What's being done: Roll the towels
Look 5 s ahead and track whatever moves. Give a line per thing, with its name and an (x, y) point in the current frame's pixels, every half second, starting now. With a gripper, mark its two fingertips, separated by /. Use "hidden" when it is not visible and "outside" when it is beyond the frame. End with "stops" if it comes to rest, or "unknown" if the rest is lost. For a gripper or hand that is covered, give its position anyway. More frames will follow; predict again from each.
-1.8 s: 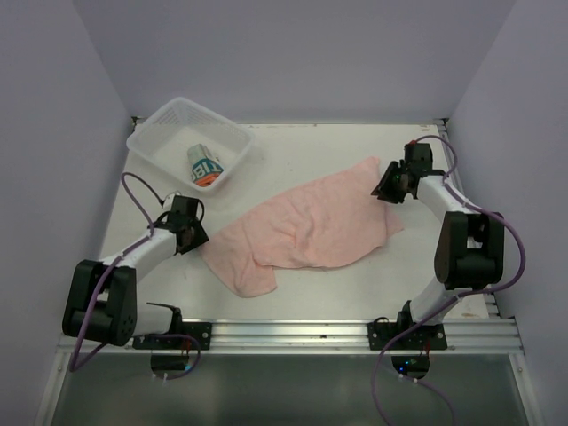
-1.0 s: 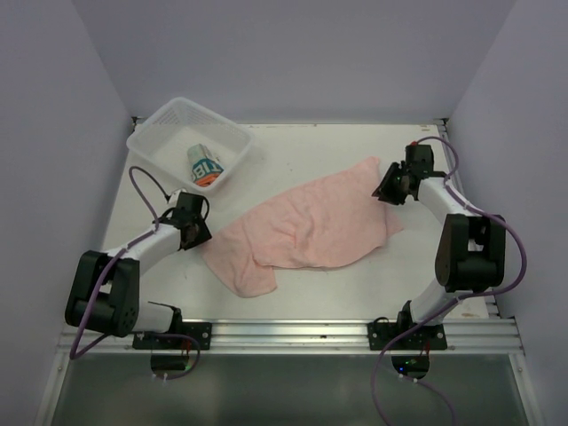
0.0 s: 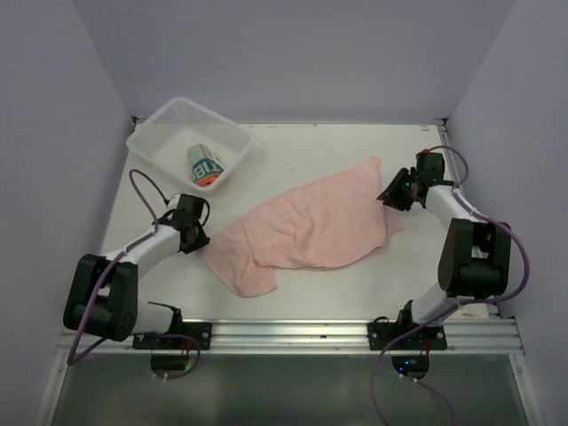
pink towel: (307, 227) (303, 226) (299, 226) (293, 227) (292, 227) (292, 227) (292, 228) (292, 226) (296, 211) (303, 195) (304, 197)
robot's left gripper: (196, 248)/(203, 245) (201, 245)/(201, 245) (193, 211)/(193, 211) (180, 204)/(180, 204) (185, 201)/(185, 201) (187, 201)/(187, 201) (187, 201)/(187, 201) (185, 196)/(185, 196) (181, 181)/(181, 181) (167, 154)/(167, 154) (169, 155)/(169, 155)
robot's right gripper: (379, 198)/(384, 202) (382, 196)/(386, 200) (383, 186)/(388, 191) (376, 167)/(381, 171) (372, 159)/(378, 162) (360, 160)/(365, 163) (368, 163)/(369, 164) (385, 160)/(386, 160) (418, 157)/(419, 157) (435, 154)/(436, 154) (448, 161)/(449, 161)

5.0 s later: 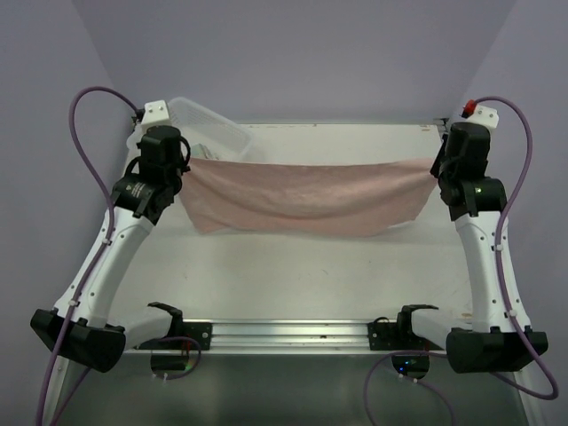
pink towel: (304, 197) (305, 195) (298, 209) (304, 233) stops
robot's left gripper: (169, 155)/(169, 155) (158, 152)/(158, 152) (169, 174)/(169, 174) (173, 198)/(173, 198) (174, 204)/(174, 204) (174, 205)/(174, 205) (173, 207)/(173, 207) stops
robot's right gripper: (449, 161)/(450, 161) (448, 164)/(449, 165) (409, 185)/(410, 186) (383, 219)/(389, 221) (381, 216)/(389, 219) (385, 212)/(390, 215) (397, 217)/(401, 219) (391, 216)/(394, 218) (384, 222)/(389, 224) (386, 229)/(386, 229) (393, 213)/(393, 213)

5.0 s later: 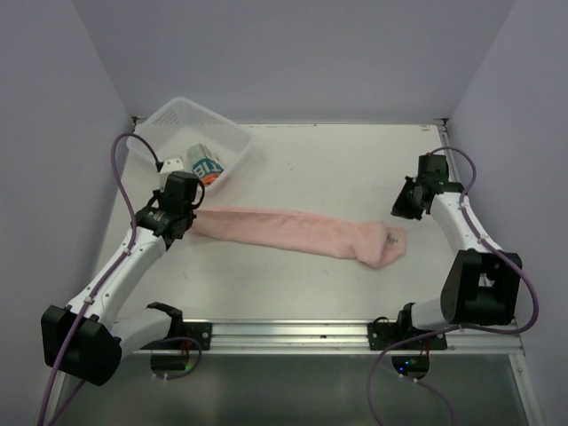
robot's right gripper: (393, 213)/(393, 213) (394, 234)/(394, 234) (387, 234)/(389, 236) (388, 231)/(392, 234) (385, 230)/(389, 233) (378, 230)/(383, 233) (378, 229)/(378, 229) (393, 201)/(393, 201) (392, 212)/(399, 214) (390, 214)/(394, 216) (386, 214)/(393, 216)

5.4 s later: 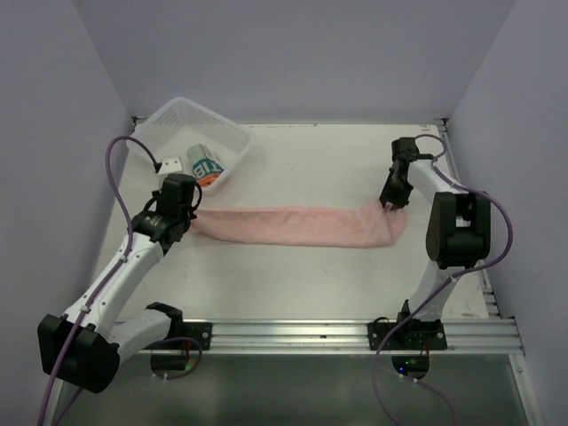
pink towel: (304, 226) (304, 226) (300, 230) (296, 233) stops
robot's right gripper: (385, 206)/(392, 208) (383, 207)/(389, 209) (371, 211)/(377, 213) (359, 243)/(364, 243) (344, 249)/(349, 248) (332, 255)/(335, 255) (336, 235)/(346, 233) (336, 243)/(345, 239) (334, 249)/(343, 244) (331, 246)/(340, 240) (333, 246)/(338, 243)

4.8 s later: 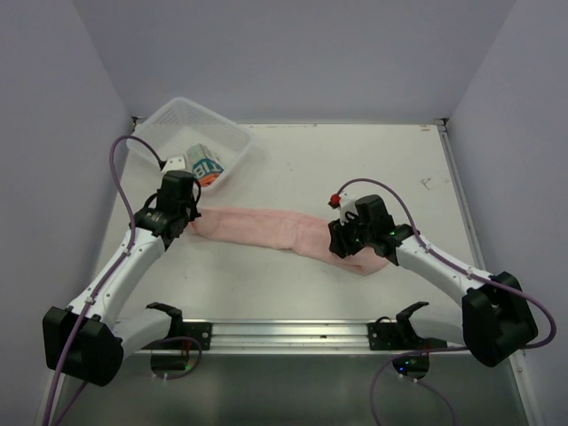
pink towel: (293, 234) (293, 234) (302, 229) (296, 195) (295, 192) (290, 215) (288, 233) (290, 228) (290, 231) (289, 236) (289, 239)
robot's left gripper: (187, 208)/(187, 208) (187, 208)/(187, 208) (177, 205)/(177, 205) (154, 177)/(154, 177) (141, 172)/(141, 172) (120, 184)/(120, 184) (134, 186)/(134, 186) (165, 182)/(165, 182) (169, 196)/(169, 196) (166, 200)/(166, 200) (163, 210)/(163, 210)
robot's right gripper: (330, 248)/(338, 243) (339, 241)/(339, 241) (379, 191)/(379, 191) (423, 140)/(423, 140) (435, 138)/(436, 138) (447, 166)/(447, 166) (432, 177)/(433, 177) (412, 180)/(412, 180) (406, 195)/(406, 195) (408, 210)/(408, 211) (410, 219)/(410, 219)

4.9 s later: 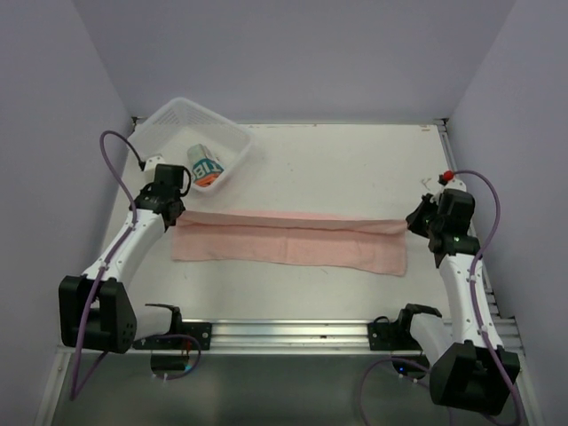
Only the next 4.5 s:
pink towel: (289, 239) (289, 240) (289, 240) (289, 240) (289, 240) (289, 240) (289, 240) (299, 234) (317, 226) (329, 226)
robot's left gripper: (164, 210)/(164, 210) (163, 215)/(163, 215) (160, 215)/(165, 213) (159, 215)/(168, 211) (173, 213)/(184, 209) (182, 209)/(193, 205) (185, 208)/(196, 204) (187, 207)/(200, 203) (209, 217)/(225, 216) (227, 231)/(234, 232)
robot's right gripper: (410, 218)/(410, 218) (409, 228)/(410, 228) (406, 232)/(411, 234) (404, 236)/(410, 238) (403, 237)/(413, 242) (397, 245)/(411, 252) (397, 251)/(407, 256) (409, 228)/(409, 228) (421, 206)/(421, 206) (433, 217)/(433, 217)

